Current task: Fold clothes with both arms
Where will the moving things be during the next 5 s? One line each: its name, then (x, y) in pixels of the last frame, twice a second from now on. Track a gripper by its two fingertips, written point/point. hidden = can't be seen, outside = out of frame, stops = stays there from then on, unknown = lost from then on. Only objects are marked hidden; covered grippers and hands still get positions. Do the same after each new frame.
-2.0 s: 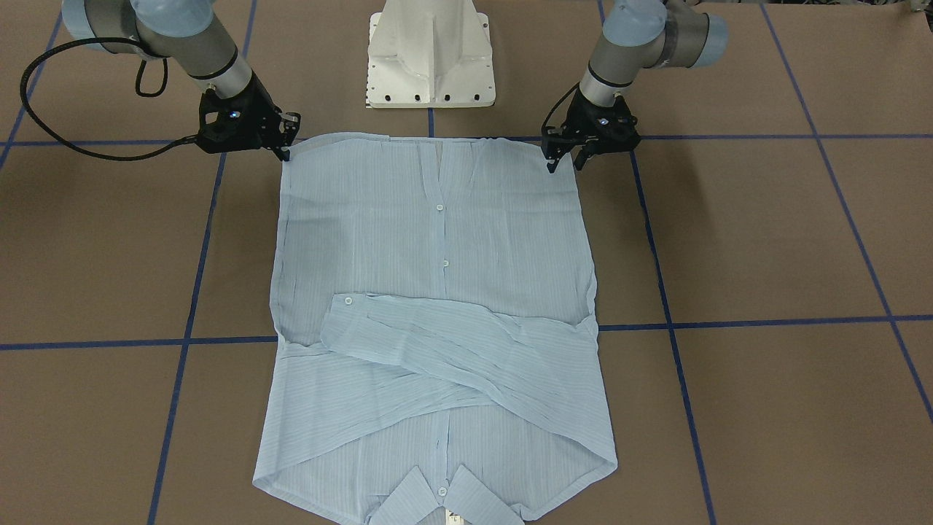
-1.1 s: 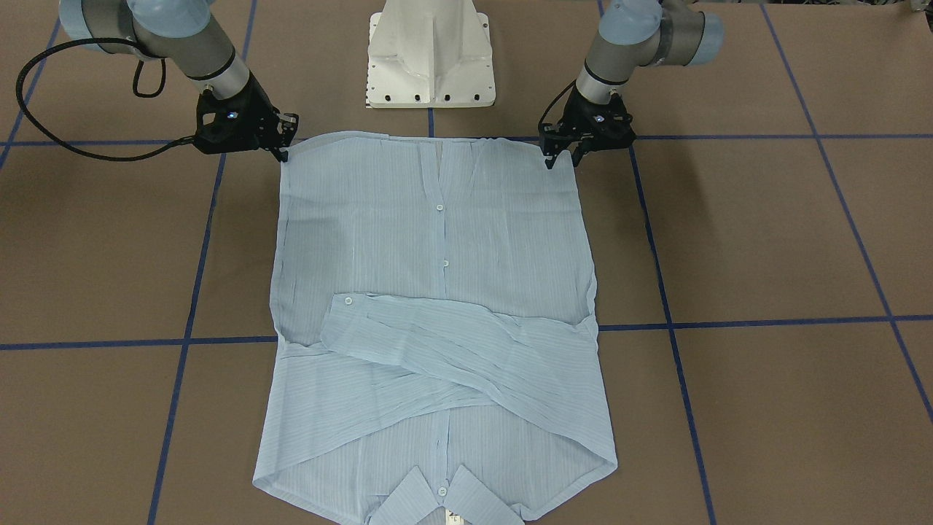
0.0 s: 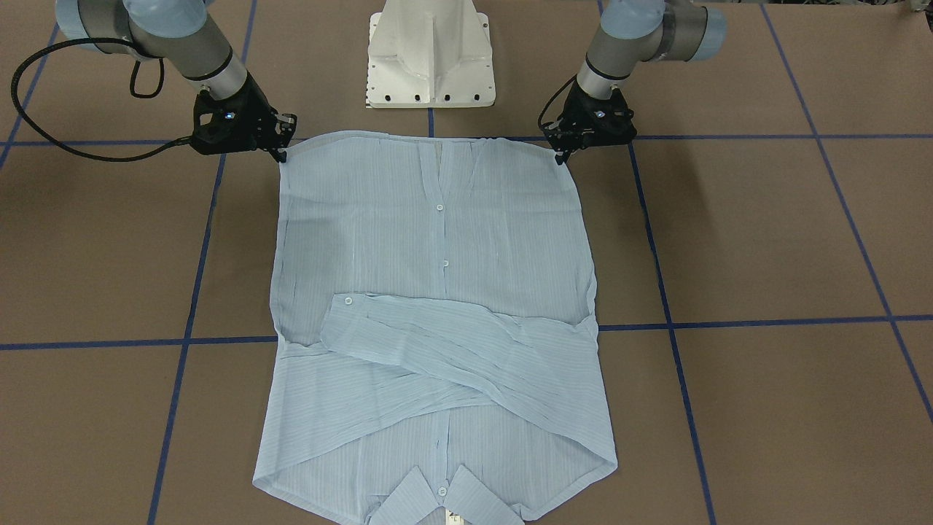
light blue button-up shirt: (437, 331) (437, 334) (437, 337) (437, 340) (437, 342) (437, 361) (438, 376) (439, 391) (439, 396) (439, 401) (439, 404)
robot's left gripper: (559, 163)/(559, 163) (563, 167)/(563, 167) (575, 178)/(575, 178) (579, 180)/(579, 180) (584, 185)/(584, 185) (610, 211)/(610, 211) (621, 243)/(621, 243) (651, 322)/(651, 322) (645, 390)/(645, 390) (641, 419)/(641, 419) (634, 419)/(633, 419)
robot's right gripper: (284, 160)/(284, 160) (280, 160)/(280, 160) (269, 164)/(269, 164) (259, 167)/(259, 167) (255, 174)/(255, 174) (258, 203)/(258, 203) (240, 239)/(240, 239) (226, 321)/(226, 321) (228, 389)/(228, 389) (231, 406)/(231, 406) (244, 401)/(244, 401)

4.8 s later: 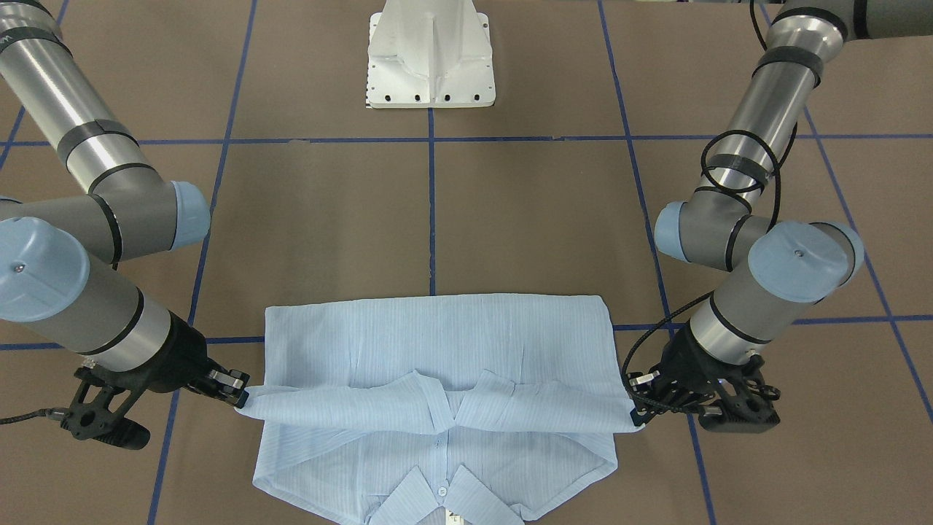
light blue button-up shirt: (439, 404) (439, 405) (439, 405) (439, 405) (439, 405) (439, 405) (439, 405) (437, 401) (435, 398) (403, 343) (362, 273)
robot's left gripper: (636, 420)/(636, 420) (646, 418)/(623, 417) (674, 409)/(622, 406) (672, 398)/(620, 395) (670, 393)/(618, 390) (671, 391)/(621, 389) (673, 390)/(623, 388) (674, 390)/(625, 388) (673, 385)/(624, 382) (674, 373)/(626, 369) (680, 366)/(631, 362)
robot's right gripper: (242, 401)/(242, 401) (247, 403)/(245, 402) (266, 406)/(226, 396) (301, 351)/(251, 343) (294, 321)/(246, 315) (295, 325)/(251, 319) (292, 331)/(256, 325) (284, 324)/(282, 323) (282, 304)/(282, 304) (261, 238)/(260, 238) (259, 129)/(259, 129)

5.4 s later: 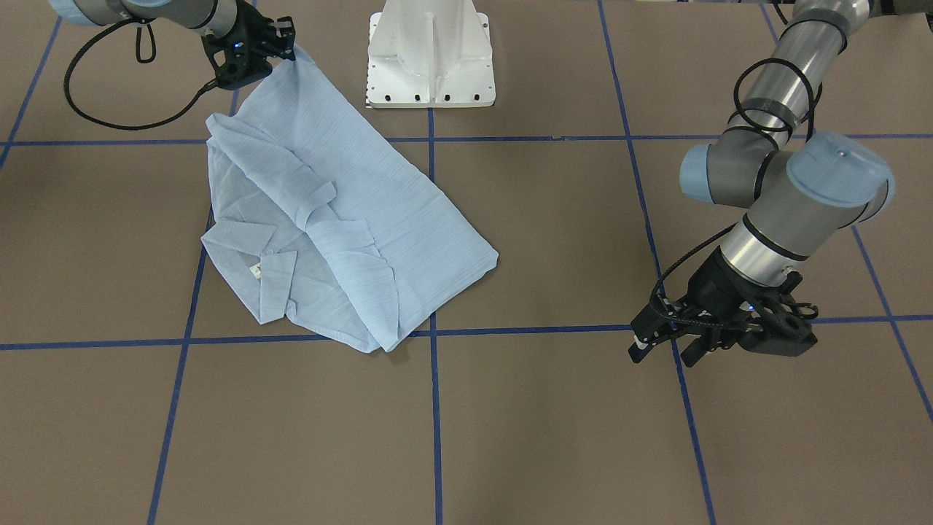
light blue button-up shirt: (329, 219) (330, 215) (331, 211) (331, 210) (331, 210) (331, 210) (332, 211) (337, 214) (352, 229) (387, 269) (420, 306)
robot's left gripper: (682, 363)/(634, 358) (675, 346)/(625, 339) (572, 280)/(529, 276) (509, 236)/(466, 238) (498, 242)/(456, 246) (493, 244)/(456, 249) (487, 245)/(459, 249) (473, 245)/(472, 245) (505, 282)/(505, 282) (523, 368)/(523, 368) (531, 428)/(531, 428)
robot's right gripper: (293, 58)/(292, 59) (315, 46)/(291, 58) (303, 81)/(261, 102) (283, 96)/(239, 116) (282, 97)/(238, 118) (282, 98)/(237, 118) (280, 100)/(236, 120) (278, 102)/(234, 122) (275, 104)/(231, 123) (269, 109)/(224, 128) (263, 115)/(219, 133)

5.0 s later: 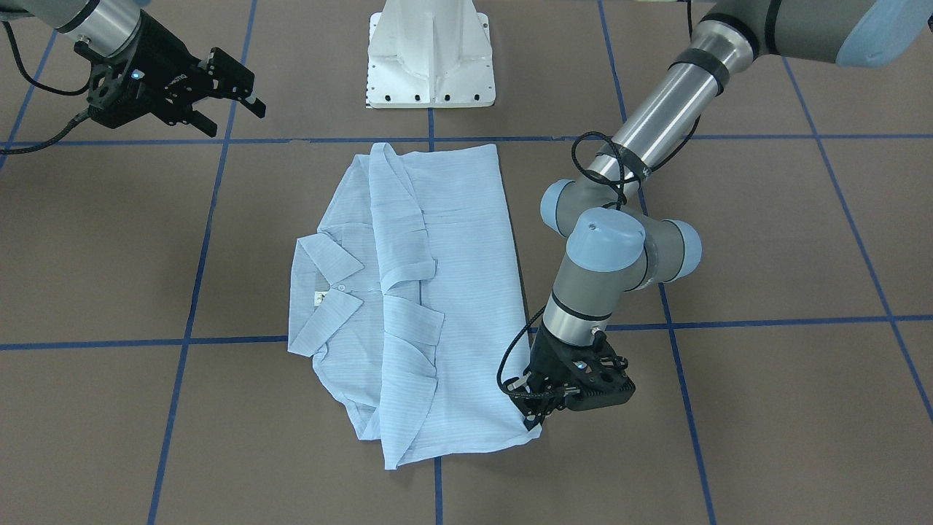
robot's left gripper: (531, 426)/(531, 426) (533, 437)/(531, 437) (562, 426)/(513, 431) (611, 356)/(557, 359) (642, 279)/(591, 279) (646, 248)/(595, 246) (648, 248)/(598, 247) (640, 247)/(591, 246) (640, 249)/(590, 248) (637, 248)/(587, 247) (629, 246)/(579, 245)
robot's right gripper: (264, 115)/(219, 133) (264, 121)/(219, 139) (276, 124)/(231, 143) (320, 139)/(273, 158) (384, 160)/(332, 177) (419, 175)/(372, 191) (423, 185)/(380, 200) (414, 190)/(371, 203) (415, 188)/(372, 200) (415, 185)/(372, 198) (401, 192)/(357, 205)

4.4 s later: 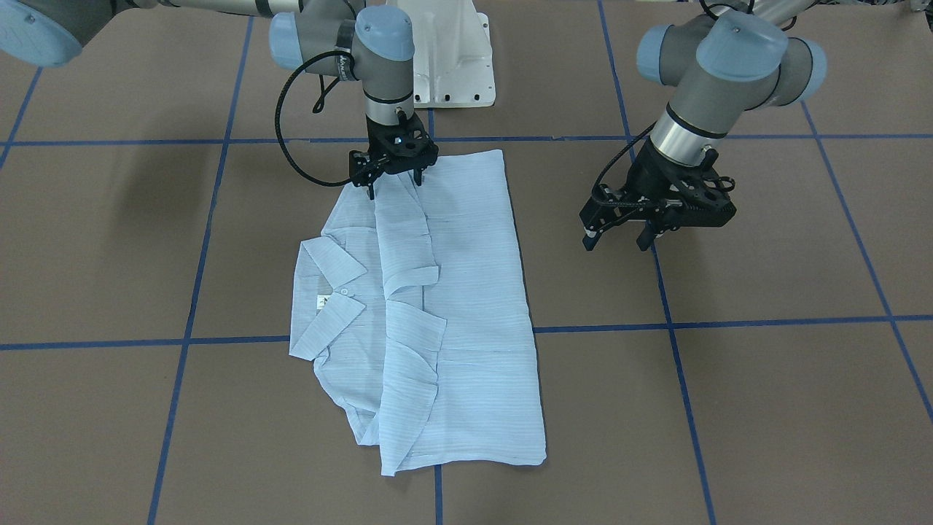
robot's left gripper: (638, 248)/(588, 248) (630, 246)/(581, 245) (619, 243)/(570, 242) (609, 244)/(560, 242) (610, 246)/(561, 244) (611, 247)/(562, 246) stops
robot's right gripper: (416, 185)/(373, 198) (406, 191)/(362, 203) (376, 194)/(331, 207) (360, 188)/(314, 201) (382, 185)/(336, 199) (401, 197)/(365, 211) (404, 192)/(369, 207) (397, 196)/(377, 204) (383, 197)/(382, 197) (351, 187)/(351, 187) (317, 196)/(316, 197)

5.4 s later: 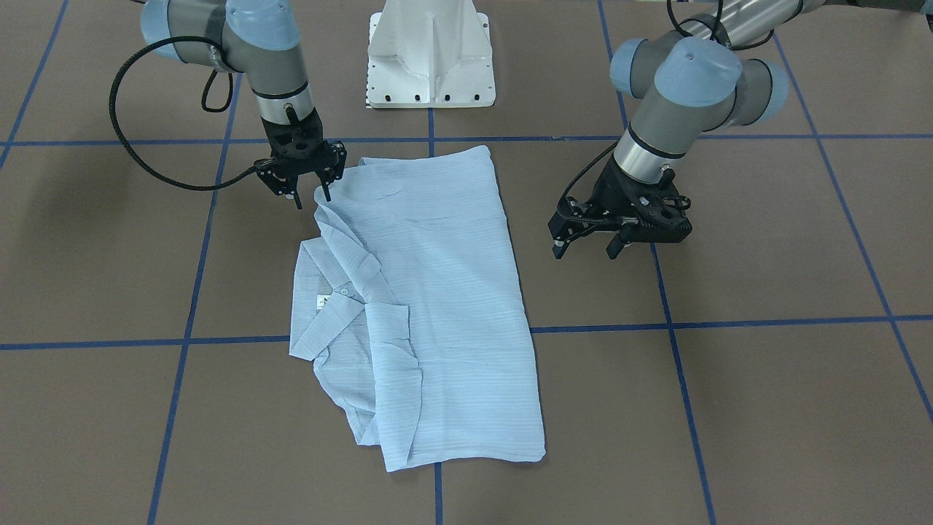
robot's right gripper: (327, 201)/(303, 208) (374, 220)/(323, 234) (386, 256)/(336, 271) (390, 270)/(341, 286) (385, 274)/(337, 290) (377, 278)/(328, 293) (350, 291)/(299, 306) (313, 302)/(258, 320) (352, 279)/(301, 301) (374, 259)/(328, 282) (369, 261)/(324, 282)

